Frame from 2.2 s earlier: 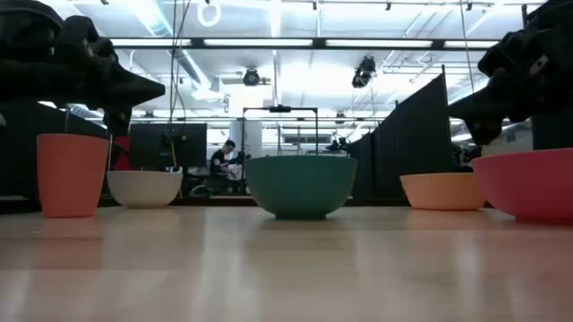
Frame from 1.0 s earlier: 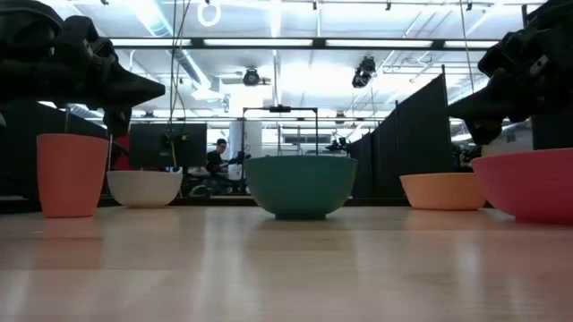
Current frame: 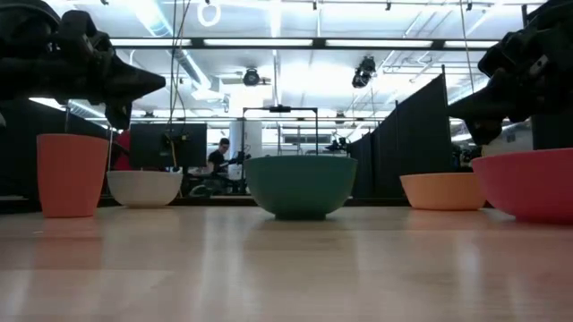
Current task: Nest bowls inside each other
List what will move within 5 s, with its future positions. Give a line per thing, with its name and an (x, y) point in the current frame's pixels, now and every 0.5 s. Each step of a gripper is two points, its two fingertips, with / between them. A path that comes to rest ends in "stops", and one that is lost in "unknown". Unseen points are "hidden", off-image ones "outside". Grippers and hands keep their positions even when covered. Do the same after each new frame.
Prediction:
robot's left gripper: (164, 83)/(164, 82) (164, 83)/(164, 82) (164, 82)/(164, 82) (161, 53)/(160, 52) (152, 23)/(152, 23) (168, 39)/(168, 39) (173, 47)/(173, 47) (187, 52)/(187, 52) (192, 56)/(192, 56) (190, 61)/(190, 61) (187, 67)/(187, 67)
robot's right gripper: (445, 110)/(445, 110) (444, 111)/(444, 111) (440, 95)/(440, 95) (437, 60)/(437, 60) (438, 52)/(438, 52) (437, 38)/(437, 38) (458, 19)/(458, 19) (471, 75)/(471, 75) (492, 132)/(492, 132) (492, 129)/(495, 136) (491, 143)/(505, 157)

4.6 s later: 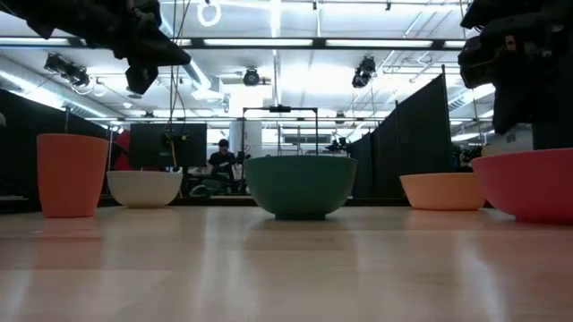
red bowl: (552, 185) (552, 185) (517, 162) (482, 139) (448, 116) (434, 138) (434, 149) (437, 156) (446, 169) (452, 181) (448, 184)
robot's right gripper: (490, 128)/(495, 138) (501, 153)/(514, 164) (519, 175)/(524, 178) (519, 175)/(519, 175) (464, 132)/(464, 132) (462, 133)/(462, 133) (469, 142)/(469, 142) (470, 148)/(470, 148) (480, 162)/(480, 162) (477, 175)/(479, 175) (440, 154)/(460, 157)

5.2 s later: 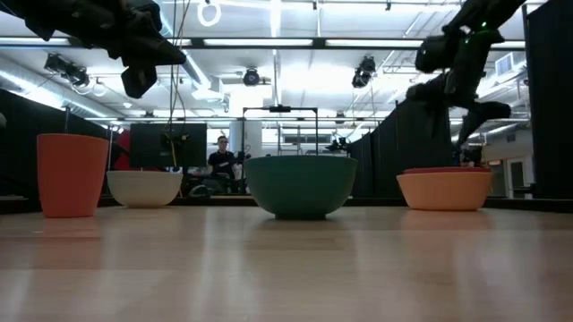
red bowl: (447, 186) (447, 186) (447, 186) (447, 186) (445, 185) (438, 179) (416, 169) (416, 171) (401, 169) (376, 165) (363, 168)
orange bowl: (445, 191) (445, 191) (445, 191) (445, 191) (444, 190) (436, 184) (415, 176) (415, 178) (400, 176) (375, 172) (363, 176)
green bowl: (300, 186) (300, 186) (300, 186) (300, 186) (300, 186) (300, 186) (299, 186) (292, 186) (275, 186) (252, 186) (239, 186)
robot's right gripper: (428, 139)/(452, 147) (412, 124)/(427, 134) (416, 156)/(430, 161) (418, 170)/(433, 173) (426, 192)/(439, 191) (425, 194)/(426, 194) (403, 168)/(403, 168) (418, 187)/(418, 187) (380, 176)/(380, 176) (350, 164)/(350, 164) (333, 161)/(336, 165)

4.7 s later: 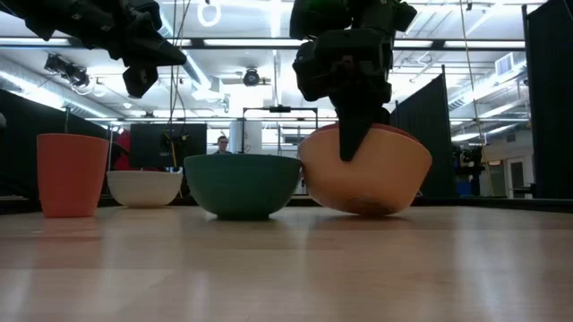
red bowl: (366, 163) (361, 172) (356, 182) stops
orange bowl: (364, 171) (362, 180) (359, 189) stops
green bowl: (243, 186) (236, 186) (230, 186) (230, 186) (228, 184) (226, 182) (228, 185) (228, 186) (228, 186) (228, 186) (234, 186)
robot's left gripper: (186, 60)/(186, 60) (186, 60)/(186, 60) (191, 61)/(191, 60) (202, 87)/(202, 85) (200, 153)/(204, 143) (193, 177)/(201, 166) (216, 157)/(218, 154) (238, 117)/(238, 117) (202, 140)/(207, 134) (185, 172)/(202, 157) (197, 185)/(207, 178)
robot's right gripper: (343, 163)/(344, 165) (326, 156)/(333, 166) (315, 96)/(327, 110) (330, 55)/(342, 67) (333, 57)/(346, 70) stops

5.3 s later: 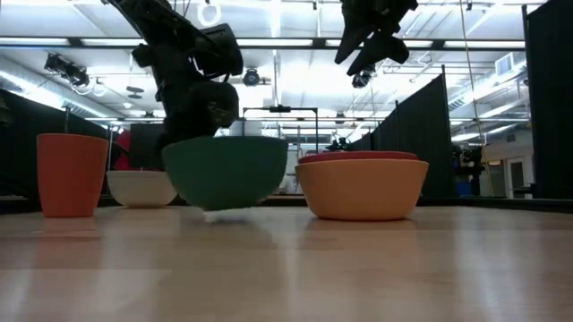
red bowl: (359, 182) (359, 182) (359, 182) (356, 182) (321, 175) (326, 172) (328, 174) (328, 179) stops
orange bowl: (362, 189) (362, 189) (362, 189) (360, 189) (321, 189) stops
green bowl: (226, 172) (278, 56) (329, 96) (350, 144) (319, 165) (324, 155) (326, 155) (328, 164) (329, 169) stops
robot's left gripper: (209, 178)/(211, 176) (265, 88)/(265, 88) (312, 109)/(312, 109) (327, 153)/(327, 153) (300, 165)/(300, 165) (301, 162)/(301, 162) (303, 162)/(304, 162) (318, 136)/(324, 130) (248, 131)/(254, 131) (245, 121)/(254, 119) (179, 141)/(188, 142)
robot's right gripper: (336, 62)/(347, 73) (348, 75)/(358, 82) (365, 75)/(376, 83) (373, 71)/(382, 77) stops

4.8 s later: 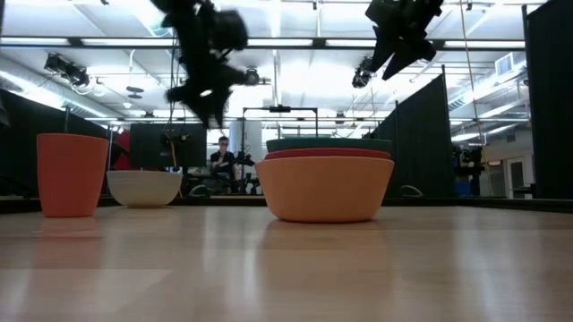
beige bowl: (144, 188) (143, 187) (143, 187) (147, 181) (178, 149) (264, 74) (294, 84) (320, 98) (325, 116) (322, 135) (322, 148)
robot's left gripper: (207, 132)/(217, 132) (151, 148)/(163, 151) (142, 171)/(154, 174) (150, 184)/(151, 184) (210, 125)/(210, 125) (254, 47)/(254, 47) (279, 58)/(279, 58) (288, 76)/(288, 76) (291, 99)/(291, 99) (289, 126)/(289, 126) (282, 126)/(277, 125)

